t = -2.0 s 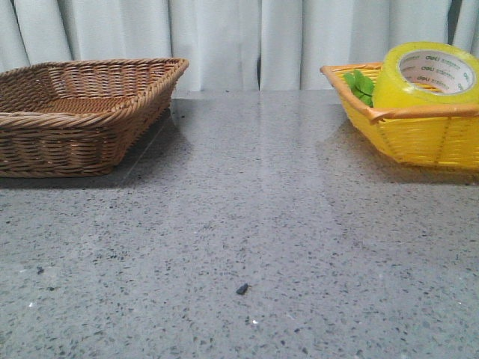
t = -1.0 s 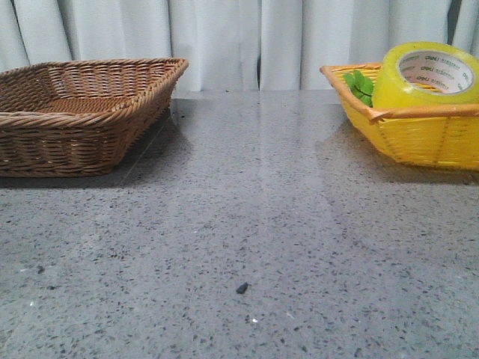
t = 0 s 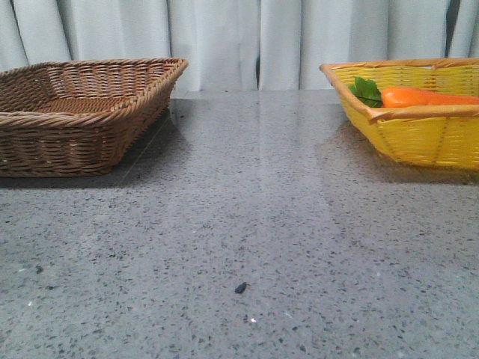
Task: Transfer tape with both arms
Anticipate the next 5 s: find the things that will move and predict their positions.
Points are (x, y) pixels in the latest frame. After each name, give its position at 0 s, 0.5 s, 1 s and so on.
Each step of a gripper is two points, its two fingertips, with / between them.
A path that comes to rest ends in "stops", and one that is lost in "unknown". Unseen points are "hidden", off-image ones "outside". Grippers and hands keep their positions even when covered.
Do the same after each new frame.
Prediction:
yellow tape roll: hidden hidden (251, 135) (251, 135) (251, 135) (251, 135) (251, 135) (256, 134) hidden hidden (39, 79)
left gripper: outside outside outside outside (228, 30)/(270, 7) (238, 74)/(290, 47) (258, 117)/(318, 92) (283, 126)/(319, 115) outside outside (55, 65)/(76, 61)

